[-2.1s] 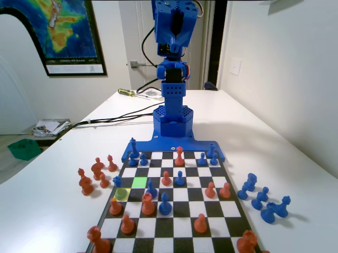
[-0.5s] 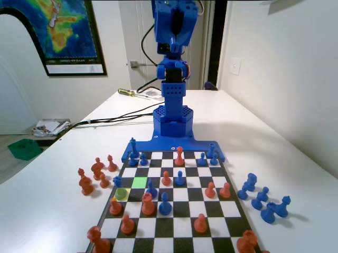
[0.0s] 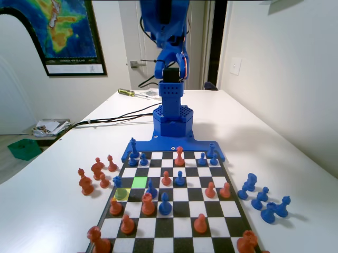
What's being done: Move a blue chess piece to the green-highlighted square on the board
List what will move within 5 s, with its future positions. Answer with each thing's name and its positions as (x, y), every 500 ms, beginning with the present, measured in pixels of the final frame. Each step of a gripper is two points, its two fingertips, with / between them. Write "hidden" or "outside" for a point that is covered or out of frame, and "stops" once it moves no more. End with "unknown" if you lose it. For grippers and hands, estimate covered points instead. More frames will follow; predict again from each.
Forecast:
gripper: (154, 67)/(154, 67) (107, 118)/(107, 118) (87, 168)/(91, 169) (88, 184)/(97, 187) (102, 189)/(112, 190) (106, 194)/(115, 195) (113, 197)/(123, 198) (116, 197)/(126, 198) (117, 199)/(127, 200) (117, 199)/(121, 199) (113, 197)/(116, 197)

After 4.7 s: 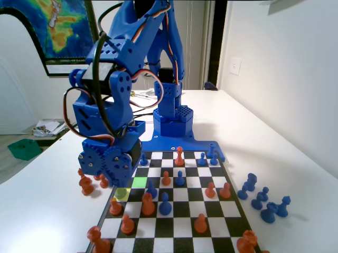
blue chess piece: (119, 188) (115, 185) (128, 177) (133, 173) (137, 170) (135, 173) (134, 175) (135, 175) (137, 175) stops
gripper: (116, 200)/(120, 200) (113, 195)/(117, 195) (128, 183)/(132, 183) (135, 176)/(139, 176) (135, 179)/(139, 179) (134, 184)/(137, 184) (132, 185)/(135, 185) (133, 185)/(137, 185) (134, 186)/(138, 186) (136, 189)/(144, 189) (134, 175)/(143, 175)

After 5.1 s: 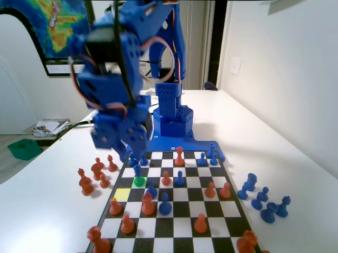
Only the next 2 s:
gripper: (130, 170)/(140, 170) (128, 119)/(130, 120) (148, 76)/(148, 76) (162, 72)/(162, 72) (168, 67)/(168, 67)

